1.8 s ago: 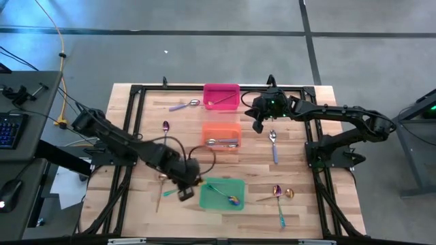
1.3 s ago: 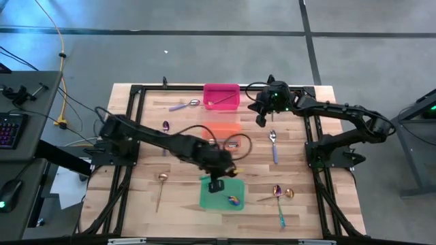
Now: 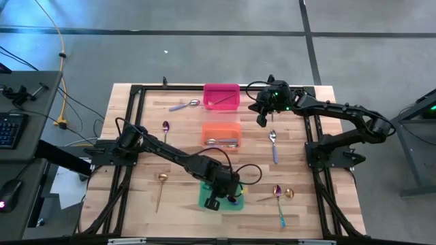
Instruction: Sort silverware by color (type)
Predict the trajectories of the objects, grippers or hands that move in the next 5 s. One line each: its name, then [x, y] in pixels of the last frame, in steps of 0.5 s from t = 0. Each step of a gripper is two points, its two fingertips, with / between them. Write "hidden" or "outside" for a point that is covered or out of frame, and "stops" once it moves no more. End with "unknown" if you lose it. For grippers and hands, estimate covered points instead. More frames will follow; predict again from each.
robot's left gripper: [225, 195]/[225, 195] [225, 196]/[224, 197] [225, 185]/[225, 185] [221, 157]/[221, 157] [202, 132]/[202, 132] [192, 123]/[192, 123] [191, 114]/[191, 114] [190, 114]/[190, 114] [190, 113]/[190, 113] stops
robot's right gripper: [249, 108]/[249, 108] [249, 108]/[249, 108] [248, 109]/[248, 109] [245, 106]/[245, 106] [245, 115]/[245, 115] [250, 141]/[250, 141] [267, 172]/[268, 171] [290, 196]/[291, 188] [288, 194]/[288, 186] [286, 197]/[286, 189] [286, 195]/[285, 192]

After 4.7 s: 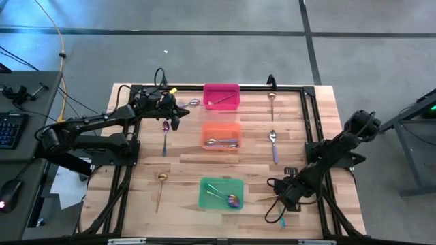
gold spoon: [279, 196] [279, 193] [277, 186] [262, 148] [244, 100] [221, 94] [222, 95] stops
robot's left gripper: [190, 112]/[190, 112] [189, 110]/[189, 110] [189, 110]/[189, 110] [189, 110]/[189, 110] [188, 108]/[188, 108] [186, 105]/[186, 105] [186, 105]/[186, 105] [185, 105]/[185, 105] [186, 108]/[186, 108] [188, 104]/[189, 106] [188, 102]/[190, 106]
robot's right gripper: [285, 197]/[285, 190] [286, 195]/[286, 195] [284, 205]/[284, 205] [265, 159]/[265, 159] [239, 105]/[239, 105] [224, 97]/[224, 97] [228, 100]/[228, 100] [227, 97]/[228, 96] [225, 88]/[225, 88] [241, 95]/[241, 95] [248, 91]/[248, 91]

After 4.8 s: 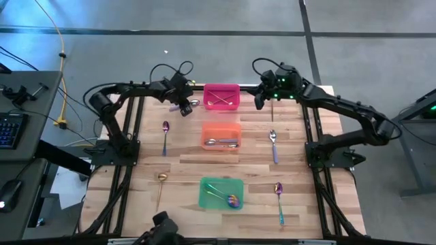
silver spoon with lavender handle: [185, 105] [185, 105] [179, 109] [194, 118] [209, 127] [221, 134] [221, 136] stops
gold spoon: [272, 105] [272, 105] [272, 105] [272, 105] [272, 105] [272, 105] [272, 105] [272, 105] [266, 103] [251, 98] [237, 93]
robot's left gripper: [187, 100]/[189, 104] [189, 105]/[189, 105] [184, 108]/[184, 108] [202, 123]/[202, 123] [217, 132]/[217, 132] [225, 133]/[225, 133] [221, 129]/[222, 131] [213, 117]/[213, 117] [204, 115]/[204, 115] [201, 117]/[201, 117] [197, 112]/[197, 112]
robot's right gripper: [247, 91]/[247, 91] [249, 91]/[249, 91] [249, 91]/[249, 91] [249, 91]/[249, 91] [249, 91]/[249, 91] [249, 91]/[249, 91] [256, 93]/[256, 93] [268, 98]/[272, 97] [269, 103]/[273, 102] [267, 103]/[267, 103] [240, 95]/[240, 95]

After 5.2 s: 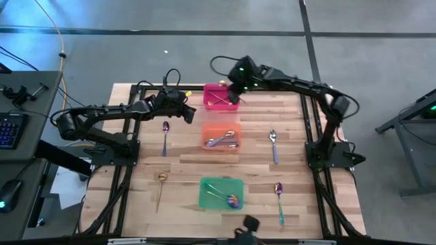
gold spoon: [231, 91] [224, 93] [222, 94] [222, 95] stops
robot's left gripper: [196, 110]/[196, 110] [195, 110]/[195, 110] [195, 109]/[195, 109] [195, 109]/[195, 109] [190, 111]/[190, 111] [181, 117]/[181, 117] [186, 120]/[186, 120] [187, 122]/[187, 122] [177, 127]/[177, 127] [164, 133]/[169, 134] [166, 133]/[169, 133]
robot's right gripper: [229, 89]/[229, 89] [217, 92]/[217, 92] [217, 93]/[217, 93] [217, 92]/[218, 91] [213, 84]/[213, 84] [202, 81]/[202, 81] [192, 91]/[192, 91] [192, 101]/[192, 101] [228, 96]/[228, 96] [245, 100]/[245, 100] [245, 99]/[245, 99]

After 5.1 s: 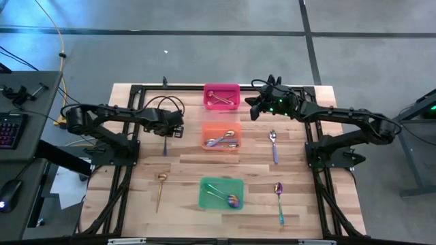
iridescent spoon: [166, 137] [167, 138] [168, 140] [173, 139] [184, 138] [202, 151] [217, 172] [220, 182] [223, 192] stops
robot's left gripper: [166, 133]/[169, 134] [168, 135]/[171, 135] [164, 141]/[170, 141] [168, 140]/[169, 141] [184, 135]/[184, 135] [203, 146]/[203, 146] [226, 174]/[226, 174] [227, 194]/[227, 194] [226, 192]/[226, 193] [218, 189]/[218, 191] [215, 171]/[215, 171]
robot's right gripper: [245, 99]/[245, 99] [245, 99]/[245, 99] [245, 99]/[245, 99] [245, 99]/[245, 99] [245, 96]/[245, 96] [249, 89]/[249, 89] [249, 89]/[249, 89] [249, 92]/[249, 92] [249, 93]/[249, 93] [249, 95]/[249, 95] [255, 107]/[255, 107]

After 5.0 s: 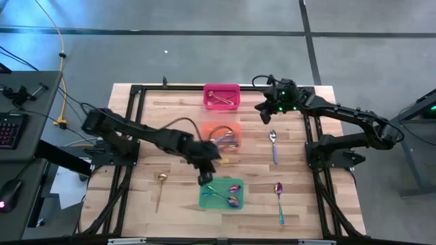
silver spoon with lavender handle: [274, 146] [274, 146] [274, 146] [270, 144] [261, 139] [240, 132] [224, 133] [220, 134] stops
robot's left gripper: [215, 171]/[215, 171] [199, 142]/[199, 142] [193, 121]/[193, 121] [190, 116]/[190, 116] [188, 113]/[188, 113] [186, 110]/[186, 110] stops
robot's right gripper: [255, 107]/[255, 107] [269, 126]/[269, 126] [272, 138]/[277, 137] [272, 146]/[275, 145] [264, 142]/[264, 142] [241, 127]/[241, 127] [219, 130]/[219, 130] [216, 135]/[218, 132] [226, 138]/[226, 137] [253, 175]/[253, 175] [274, 197]/[278, 197]

